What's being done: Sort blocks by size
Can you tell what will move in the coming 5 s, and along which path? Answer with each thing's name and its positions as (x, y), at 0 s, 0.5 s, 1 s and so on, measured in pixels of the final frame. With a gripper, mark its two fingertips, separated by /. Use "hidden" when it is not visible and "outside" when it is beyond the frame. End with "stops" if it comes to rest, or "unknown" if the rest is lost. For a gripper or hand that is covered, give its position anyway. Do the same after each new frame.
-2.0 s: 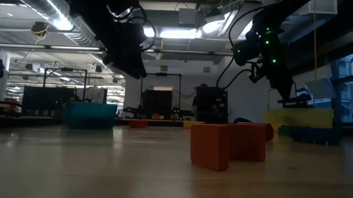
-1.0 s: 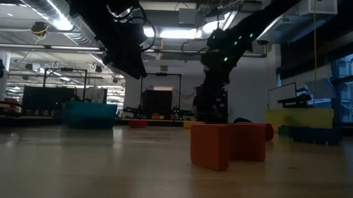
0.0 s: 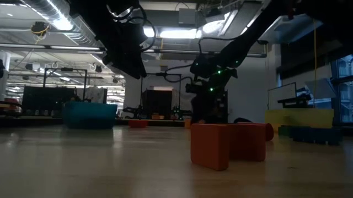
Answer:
orange block: (195, 124) (195, 124) (225, 103) (255, 81) (282, 75) (309, 113) (307, 121) stops
small red brick: (138, 124) (138, 124) (138, 124) (138, 124) (138, 124) (138, 124) (138, 124) (138, 124) (138, 124) (139, 124) (147, 116)
robot's left gripper: (140, 78)/(145, 77) (140, 78)/(145, 77) (140, 78)/(145, 77) (140, 78)/(145, 77) (140, 78)/(145, 77) (140, 78)/(145, 77) (139, 84)/(145, 83) (135, 108)/(141, 108) (139, 119)/(144, 120) (139, 123)/(144, 124) (140, 124)/(143, 125)
robot's right gripper: (191, 125)/(195, 122) (194, 128)/(196, 126) (218, 102)/(219, 102) (259, 85)/(258, 86) (287, 79)/(286, 79) (302, 98)/(300, 96) (301, 99)/(298, 97) (293, 100)/(291, 98) (285, 100)/(284, 98) stops

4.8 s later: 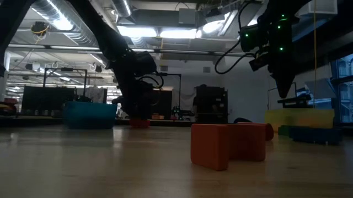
small red brick: (140, 123) (158, 104) (177, 85) (196, 66) (199, 59) (200, 56) (201, 56) (204, 57) (216, 65) (254, 83) (282, 93)
robot's left gripper: (139, 124)/(144, 125) (154, 121)/(156, 121) (188, 93)/(189, 91) (198, 67)/(200, 65) (201, 58)/(203, 55) (203, 51)/(206, 48) (204, 50)/(207, 47) (204, 55)/(209, 49) (203, 66)/(209, 59) (202, 80)/(209, 75) (204, 78)/(211, 73)
robot's right gripper: (285, 100)/(284, 99) (280, 99)/(279, 99) (218, 74)/(222, 79) (204, 61)/(210, 66) (202, 57)/(208, 63) (199, 53)/(205, 59) (202, 55)/(205, 58) (203, 58)/(206, 61) (214, 64)/(218, 64) (265, 96)/(267, 94) (291, 99)/(293, 96)

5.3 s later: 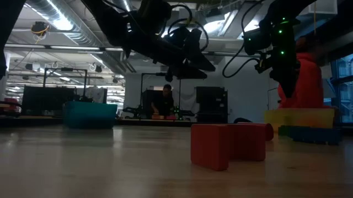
large red arch block: (228, 146) (228, 146) (228, 146) (228, 146) (228, 146) (228, 146) (226, 146) (211, 142) (181, 126) (140, 93) (113, 86)
robot's left gripper: (208, 76)/(215, 71) (224, 63)/(228, 56) (224, 66)/(226, 59) (228, 41)/(227, 20) (206, 45)/(215, 24) (216, 107)/(229, 92) (217, 116)/(232, 102) (200, 150)/(214, 144) (189, 137)/(190, 136) (143, 89)/(144, 89) (106, 85)/(107, 85)
robot's right gripper: (291, 100)/(293, 95) (297, 98)/(301, 99) (299, 96)/(298, 95) (297, 95)/(294, 93) (291, 95)/(289, 93) (289, 95)/(287, 93) (283, 95)/(281, 93) (281, 95)/(280, 93) (281, 94)/(279, 92) (265, 81)/(266, 84) (239, 67)/(241, 75)

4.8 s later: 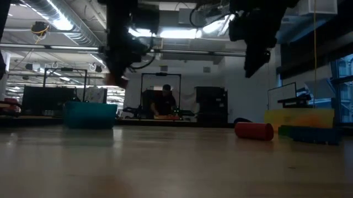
large red arch block: (116, 81) (107, 93) hidden hidden hidden hidden hidden hidden hidden hidden hidden
red cylinder block: (254, 131) (254, 131) (254, 131) (254, 131) (254, 131) (257, 130) (278, 115) (303, 97) hidden hidden hidden
robot's left gripper: (118, 84)/(119, 84) (107, 85)/(108, 87) (112, 87)/(116, 89) (150, 82)/(154, 83) (150, 82)/(154, 83) (154, 75)/(157, 76) (134, 57)/(136, 56) (115, 61)/(115, 58) (104, 54)/(103, 50) (98, 61)/(97, 58) (97, 67)/(96, 65)
robot's right gripper: (247, 71)/(249, 79) (238, 67)/(240, 75) (239, 67)/(241, 76) (247, 90)/(250, 96) (253, 123)/(257, 123) (262, 143)/(262, 140) (296, 123)/(292, 121) outside/(351, 92) outside outside outside

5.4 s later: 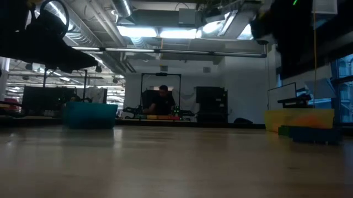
orange block: (307, 121) (307, 121) (307, 121) (307, 121) (307, 121) (307, 121) (307, 121) (305, 127) stops
green brick: (295, 131) (295, 131) (295, 131) (296, 131) (295, 119) (292, 95) (297, 96) (307, 109) stops
robot's left gripper: (97, 64)/(94, 62) (96, 66)/(94, 64) (96, 66)/(94, 64) (96, 66)/(94, 64) (95, 53)/(93, 51) stops
robot's right gripper: (289, 72)/(289, 76) (290, 111)/(298, 110) (293, 129)/(303, 128) (298, 139)/(307, 138) (301, 129)/(307, 129) (292, 94)/(295, 92) (302, 94)/(304, 88) (305, 98)/(307, 93) (308, 98)/(309, 95) (296, 93)/(299, 94) (302, 114)/(306, 117)

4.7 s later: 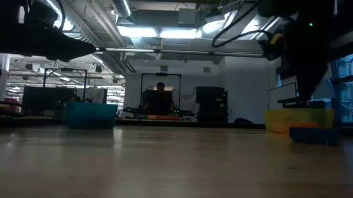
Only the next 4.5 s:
blue brick: (316, 135) (319, 136) (322, 136) (320, 128) (310, 108) (299, 89) (298, 114) stops
robot's right gripper: (303, 101)/(306, 102) (303, 119)/(306, 122) (305, 124)/(307, 126) (310, 143)/(312, 142) (306, 122)/(305, 121) (295, 97)/(294, 93) (292, 100)/(292, 93) (293, 82)/(292, 79) (279, 30)/(281, 38) (274, 38)/(271, 47)

